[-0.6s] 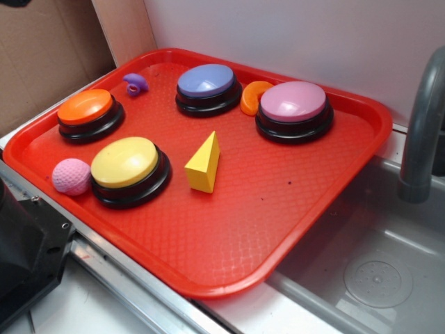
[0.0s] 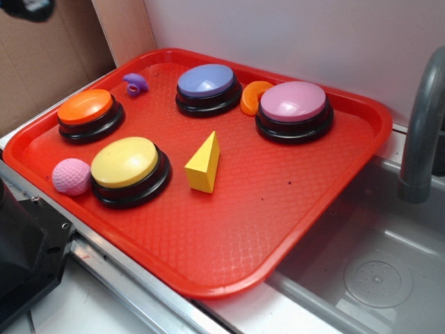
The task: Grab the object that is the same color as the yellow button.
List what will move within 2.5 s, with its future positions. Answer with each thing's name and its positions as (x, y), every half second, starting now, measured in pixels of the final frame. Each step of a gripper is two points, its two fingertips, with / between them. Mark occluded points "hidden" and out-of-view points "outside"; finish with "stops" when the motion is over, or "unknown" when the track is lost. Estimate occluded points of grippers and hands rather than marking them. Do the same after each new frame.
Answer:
yellow wedge block: (204, 165) (204, 165) (204, 165) (204, 165) (204, 165) (195, 162)
robot's right gripper: (4, 10)/(41, 20) (95, 64)/(141, 76) (154, 122)/(204, 136) (178, 150)/(225, 167) (190, 160)/(235, 178) (200, 162)/(225, 173)

